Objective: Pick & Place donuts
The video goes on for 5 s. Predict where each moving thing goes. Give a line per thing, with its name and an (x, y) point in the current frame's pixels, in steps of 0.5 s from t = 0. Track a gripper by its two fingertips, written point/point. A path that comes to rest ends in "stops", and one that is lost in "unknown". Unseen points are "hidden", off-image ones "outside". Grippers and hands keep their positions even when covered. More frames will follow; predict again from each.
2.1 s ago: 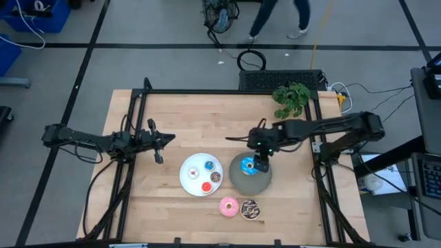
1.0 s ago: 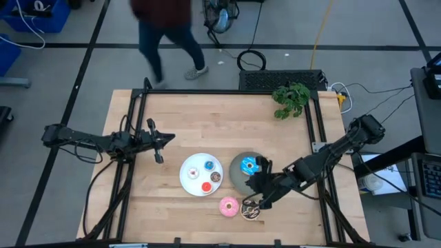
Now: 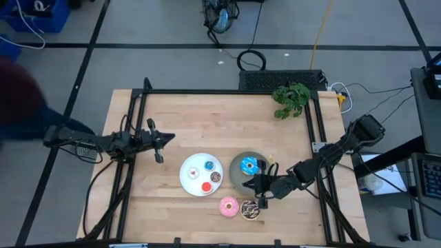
chocolate striped donut: (250, 209) hidden hidden hidden hidden hidden hidden (261, 180) stops
robot's right gripper: (242, 185)/(242, 185) (241, 192)/(241, 192) (247, 202)/(247, 202) (245, 213)/(245, 200) (248, 211)/(248, 199) (249, 211)/(249, 202) (252, 205)/(252, 204) (262, 176)/(262, 175) (265, 175)/(265, 174) (264, 176)/(264, 176) (262, 181)/(263, 175)

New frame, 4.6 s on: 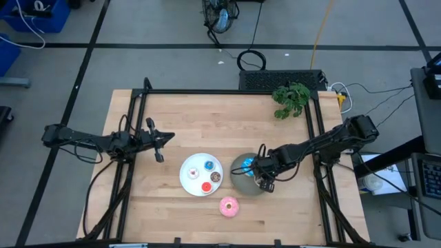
robot's right gripper: (263, 176)/(263, 176) (261, 181)/(263, 174) (259, 182)/(261, 171) (253, 176)/(256, 165) (246, 181)/(247, 169) (242, 186)/(244, 177) (236, 197)/(236, 194) (236, 193)/(236, 193) (229, 204)/(229, 204) (220, 196)/(220, 196) (221, 205)/(221, 204)

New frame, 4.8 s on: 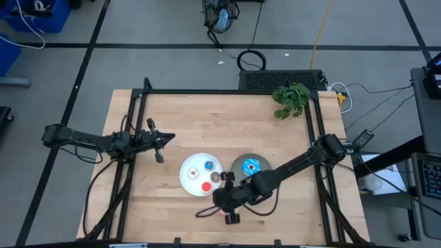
pink frosted donut: (229, 207) (229, 207) (229, 207) (229, 207) (228, 207) (226, 207) (237, 198) (248, 190) (260, 181) (249, 182) (243, 184)
robot's right gripper: (218, 200)/(218, 200) (224, 208)/(222, 201) (223, 209)/(221, 197) (226, 206)/(224, 196) (226, 207)/(224, 197) (222, 204)/(222, 202) (232, 196)/(232, 195) (256, 176)/(256, 175) (257, 175)/(257, 175) (245, 177)/(245, 177) (238, 183)/(238, 183)

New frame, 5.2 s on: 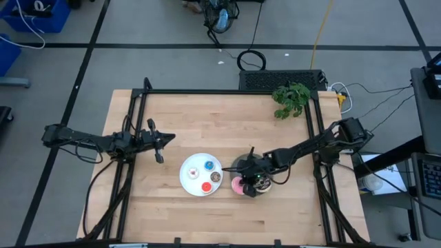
robot's left gripper: (176, 135)/(177, 136) (176, 135)/(177, 136) (176, 135)/(177, 136) (176, 135)/(176, 136) (174, 141)/(174, 142) (164, 133)/(164, 134) (172, 142)/(172, 142) (172, 139)/(172, 139) stops
robot's right gripper: (238, 182)/(238, 182) (239, 180)/(240, 179) (239, 181)/(241, 175) (249, 171)/(250, 166) (272, 151)/(272, 151) (281, 150)/(281, 150) (278, 150)/(278, 150) stops

